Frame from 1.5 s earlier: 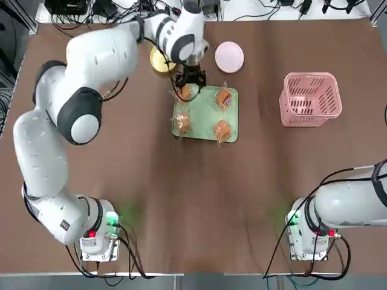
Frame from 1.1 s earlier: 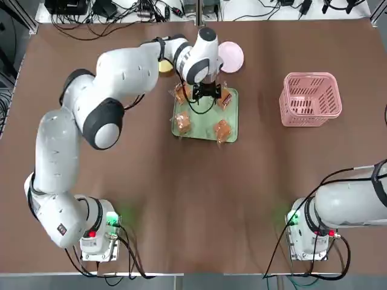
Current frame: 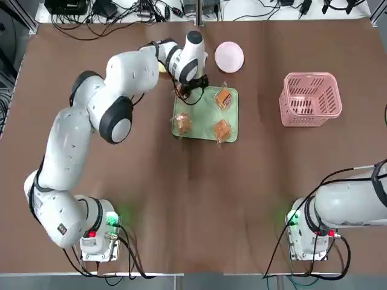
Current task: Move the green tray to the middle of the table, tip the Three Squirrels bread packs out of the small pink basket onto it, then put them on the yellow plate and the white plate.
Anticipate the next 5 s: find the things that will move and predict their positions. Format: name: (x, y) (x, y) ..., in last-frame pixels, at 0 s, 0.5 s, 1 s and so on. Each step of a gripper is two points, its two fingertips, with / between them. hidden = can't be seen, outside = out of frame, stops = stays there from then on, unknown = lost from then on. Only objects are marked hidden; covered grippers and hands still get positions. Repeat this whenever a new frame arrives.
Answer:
left gripper: (187, 97)/(203, 92) (193, 99)/(209, 94) (198, 101)/(214, 96) (201, 99)/(216, 95) (197, 92)/(213, 87) (193, 84)/(210, 79) (180, 72)/(198, 68) (153, 54)/(172, 52) (126, 36)/(146, 36) (110, 23)/(131, 23) (119, 28)/(138, 29)
right gripper: outside outside outside outside outside outside outside outside outside (293, 20)/(314, 17) (268, 42)/(286, 38)

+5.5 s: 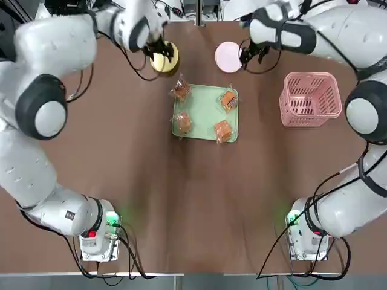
wrapped bread pack: (181, 91) (181, 91) (181, 91) (180, 91) (180, 92) (178, 89) (173, 83) (160, 64) (158, 59) (159, 57) (161, 56)
wrapped bread pack: (229, 100) (229, 100) (229, 100) (229, 101) (230, 101) (230, 93) (231, 82) (234, 57) (233, 53) (231, 54) (229, 54)
left gripper: (152, 60)/(171, 61) (177, 86)/(193, 86) (178, 88)/(192, 89) (177, 91)/(190, 93) (177, 94)/(187, 97) (175, 90)/(185, 93) (171, 82)/(181, 85) (156, 61)/(168, 64) (154, 56)/(166, 58) (154, 54)/(167, 55) (152, 52)/(168, 52)
right gripper: (244, 68)/(260, 63) (229, 91)/(243, 82) (225, 97)/(238, 89) (224, 101)/(237, 94) (224, 104)/(236, 98) (224, 95)/(236, 89) (225, 82)/(237, 77) (228, 56)/(240, 52) (228, 52)/(239, 48) stops

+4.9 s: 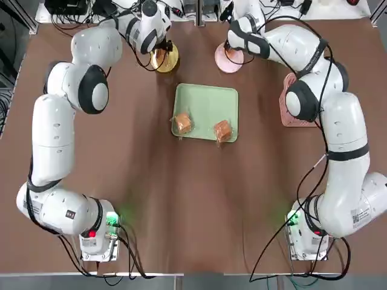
left gripper: (154, 53)/(168, 54) (154, 63)/(172, 64) (160, 88)/(178, 87) (171, 118)/(187, 112) (173, 129)/(189, 123) (174, 126)/(190, 122) (176, 124)/(191, 124) (177, 123)/(192, 126) (177, 116)/(192, 121) (178, 115)/(193, 121) (180, 119)/(194, 125)
right gripper: (227, 52)/(238, 49) (228, 50)/(242, 44) (230, 54)/(244, 47) (222, 89)/(238, 83) (218, 115)/(234, 108) (215, 127)/(231, 121) (215, 130)/(231, 124) (215, 128)/(231, 122) (216, 126)/(232, 120) (217, 130)/(232, 123) (218, 131)/(232, 126)

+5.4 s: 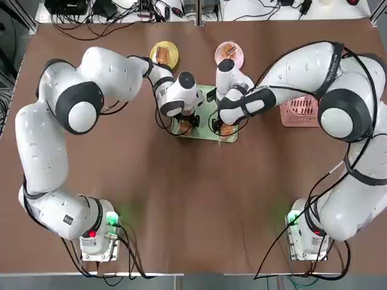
wrapped bread pack: (185, 125) (181, 110) (169, 77) (157, 47) (157, 53) (158, 53) (161, 54) (161, 54) (160, 53) stops
wrapped bread pack: (226, 129) (233, 96) (234, 66) (231, 49) (234, 41) (234, 40) (234, 39) (232, 43) (230, 47) (233, 49) (234, 50)
left gripper: (181, 124)/(193, 128) (178, 108)/(190, 111) (165, 74)/(178, 77) (153, 43)/(165, 45) (154, 49)/(166, 52) (154, 50)/(167, 53) (158, 53)/(170, 56) (158, 52)/(170, 56) (157, 51)/(170, 54) (155, 48)/(169, 51) (153, 47)/(169, 50)
right gripper: (220, 131)/(232, 126) (226, 97)/(239, 92) (227, 66)/(240, 61) (225, 49)/(237, 44) (228, 40)/(240, 36) (227, 39)/(240, 35) (228, 38)/(240, 34) (226, 42)/(238, 38) (224, 46)/(236, 41) (226, 49)/(239, 43) (227, 53)/(240, 44)

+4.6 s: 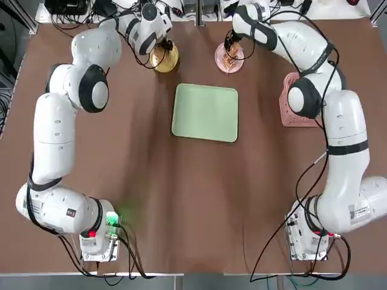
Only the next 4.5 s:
left gripper: (154, 48)/(169, 51) (153, 47)/(169, 49) (152, 46)/(168, 48) (151, 45)/(168, 47) (150, 40)/(167, 42) (144, 26)/(162, 28) outside outside outside outside
right gripper: (227, 50)/(239, 43) (228, 53)/(241, 44) (228, 55)/(241, 45) (227, 57)/(241, 46) (227, 52)/(240, 43) (231, 44)/(243, 37) (254, 22)/(267, 17) outside outside outside

